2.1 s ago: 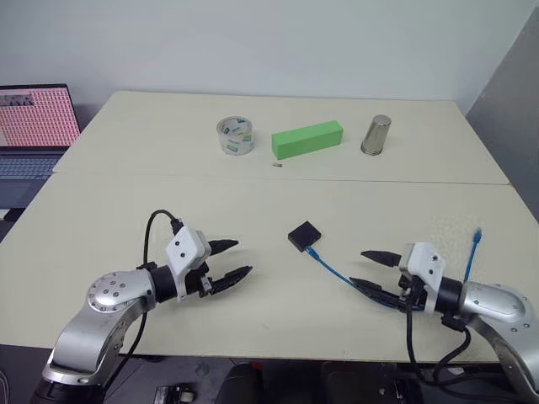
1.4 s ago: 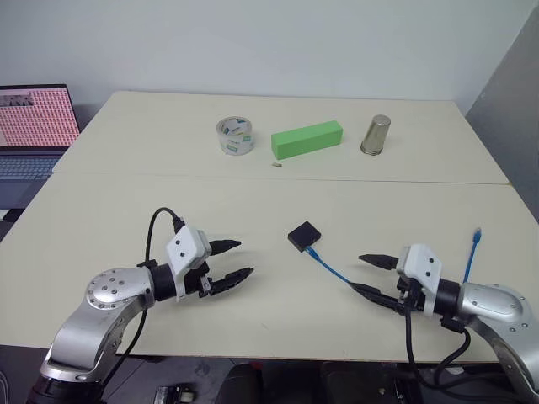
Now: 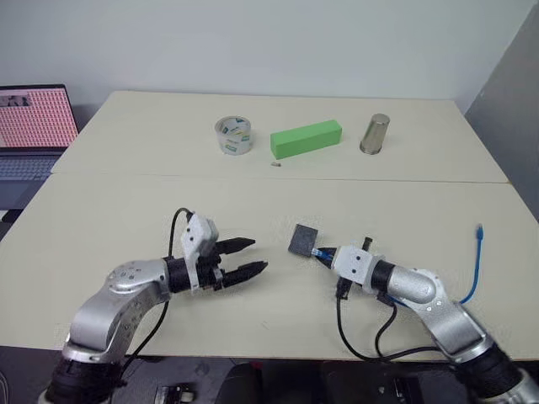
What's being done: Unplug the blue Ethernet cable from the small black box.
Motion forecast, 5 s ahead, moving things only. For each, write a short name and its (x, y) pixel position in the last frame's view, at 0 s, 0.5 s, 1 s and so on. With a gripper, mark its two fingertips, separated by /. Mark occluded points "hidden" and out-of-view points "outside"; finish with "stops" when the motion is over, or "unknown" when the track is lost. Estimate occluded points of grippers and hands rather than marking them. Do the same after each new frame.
small black box: (303, 241) (283, 243) (280, 247) (281, 249) (288, 261) (291, 260) (291, 264) (289, 273) (286, 270) (282, 265) (282, 266)
blue Ethernet cable: (409, 280) (403, 266) (400, 265) (401, 265) (406, 273) (407, 272) (407, 276) (407, 279) (405, 277) (403, 273) (403, 273)
left gripper: (256, 242)/(268, 263) (274, 242)/(282, 256) (281, 244)/(282, 253) (282, 246)/(284, 255) (288, 256)/(288, 269) (291, 253)/(291, 267) (291, 257)/(291, 272) (289, 267)/(289, 281) (286, 263)/(286, 278) (282, 259)/(282, 273) (282, 260)/(282, 274)
right gripper: (318, 249)/(315, 255) (302, 244)/(304, 252) (299, 245)/(301, 255) (305, 246)/(307, 264) (310, 249)/(311, 270) (307, 257)/(304, 277) (308, 267)/(305, 276) (308, 273)/(306, 283) (307, 270)/(305, 282) (304, 265)/(303, 282) (301, 261)/(299, 279)

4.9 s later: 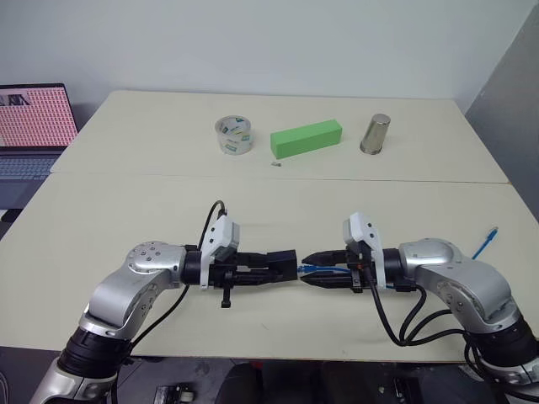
small black box: (282, 266) (285, 266) (286, 268) (286, 270) (280, 263) (281, 263) (281, 264) (274, 270) (270, 258) (234, 189) (225, 194)
blue Ethernet cable: (403, 273) (403, 274) (404, 276) (404, 276) (403, 274) (403, 274) (403, 275) (407, 279) (419, 251) stops
left gripper: (282, 260)/(282, 274) (285, 260)/(285, 274) (286, 262)/(286, 276) (286, 263)/(286, 278) (280, 259)/(280, 272) (281, 259)/(281, 272) (281, 260)/(281, 273) (273, 264)/(273, 279) (269, 252)/(271, 265) (230, 188)/(239, 194) (216, 198)/(229, 204)
right gripper: (301, 261)/(299, 279) (301, 264)/(299, 280) (303, 268)/(302, 278) (304, 269)/(303, 286) (306, 263)/(302, 282) (302, 260)/(302, 276) (302, 265)/(301, 273) (311, 268)/(310, 276) (345, 193)/(340, 199) (324, 194)/(310, 225) (311, 204)/(299, 237)

